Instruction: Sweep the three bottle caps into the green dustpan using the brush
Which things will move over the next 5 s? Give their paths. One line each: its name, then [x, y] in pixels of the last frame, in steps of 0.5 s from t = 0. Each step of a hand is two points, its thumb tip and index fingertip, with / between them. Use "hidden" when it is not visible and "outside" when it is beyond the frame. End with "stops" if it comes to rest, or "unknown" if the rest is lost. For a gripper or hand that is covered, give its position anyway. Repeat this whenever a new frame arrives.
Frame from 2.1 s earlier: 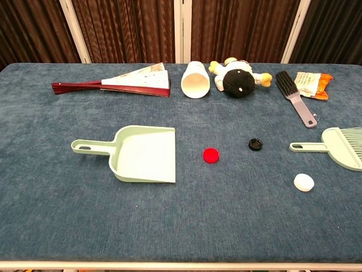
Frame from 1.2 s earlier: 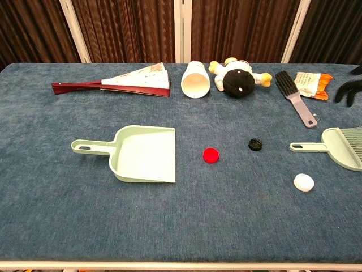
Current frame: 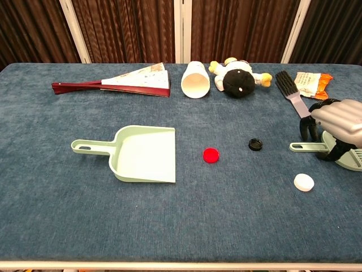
green hand brush: [341, 148] [340, 149] [352, 120] [360, 86] [360, 70] [360, 72] [361, 74] [361, 77] [344, 100] [298, 129] [243, 139]
left robot hand: outside outside outside outside [63, 147]/[81, 123] [85, 158]/[98, 137] [89, 156]/[98, 140] [92, 153]/[97, 138] [92, 149]/[97, 134] [91, 148]/[97, 134] [95, 148]/[102, 135]
right robot hand: [317, 155]/[304, 139] [312, 155]/[301, 142] [326, 125]/[316, 111] [341, 92]/[332, 77] [348, 77]/[339, 62] [351, 79]/[344, 64] [354, 81]/[347, 65] [355, 85]/[346, 69] [328, 98]/[321, 83] [274, 117]/[268, 102] [218, 131]/[213, 116]

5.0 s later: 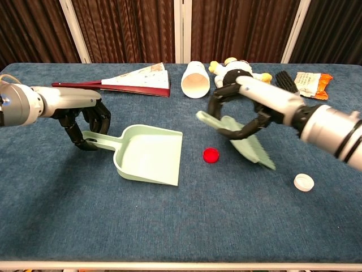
green dustpan: [142, 153] [144, 155] [147, 157] [148, 155] [147, 156] [151, 158] [157, 158] [155, 155] [149, 151] stops
green hand brush: [243, 139] [201, 125] [304, 146] [310, 162] [252, 149] [201, 138] [161, 132] [162, 111] [224, 97] [280, 116] [284, 140]
red bottle cap: [211, 155] [209, 156] [209, 156] [209, 156] [208, 156] [206, 156] hidden [156, 149] [150, 146] stops
black bottle cap: hidden hidden [212, 146] [212, 146] [212, 146] hidden hidden [160, 139] [156, 136] stops
white bottle cap: [304, 182] [304, 182] [304, 182] [298, 181] [264, 174] [212, 166] [173, 172] [158, 170] [152, 166] stops
left robot hand: [95, 148]/[102, 135] [97, 150]/[104, 137] [101, 150]/[108, 137] [101, 149]/[108, 135] [100, 149]/[107, 136] [105, 150]/[111, 136] [110, 152]/[116, 137] [108, 146]/[117, 133] [90, 126]/[104, 109] [71, 110]/[89, 83] outside
right robot hand: [218, 131]/[213, 116] [179, 112]/[173, 97] [284, 129]/[279, 113] [287, 144]/[282, 128] [230, 135]/[226, 120] [179, 123]/[177, 109] [141, 114]/[140, 99] [140, 86]/[141, 70] [202, 77]/[200, 62] [260, 107]/[251, 89] [278, 128]/[260, 103]

